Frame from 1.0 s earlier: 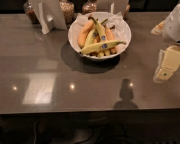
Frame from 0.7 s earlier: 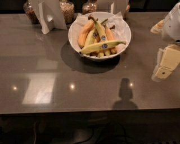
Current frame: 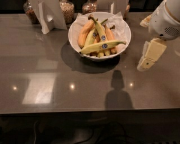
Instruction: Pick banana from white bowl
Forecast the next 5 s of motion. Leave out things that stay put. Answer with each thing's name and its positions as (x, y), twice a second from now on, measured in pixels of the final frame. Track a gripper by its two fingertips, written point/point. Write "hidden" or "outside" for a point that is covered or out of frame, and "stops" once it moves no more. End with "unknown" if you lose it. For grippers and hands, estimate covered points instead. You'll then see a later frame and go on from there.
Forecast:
robot gripper: (141, 69)/(141, 24) (130, 63)/(130, 23) (119, 56)/(120, 22) (109, 52)/(112, 23) (104, 50)/(106, 30) (101, 54)/(104, 32) (99, 55)/(102, 34) (99, 55)/(101, 37) (99, 56)/(99, 40) (100, 55)/(100, 41) (100, 53)/(101, 42)

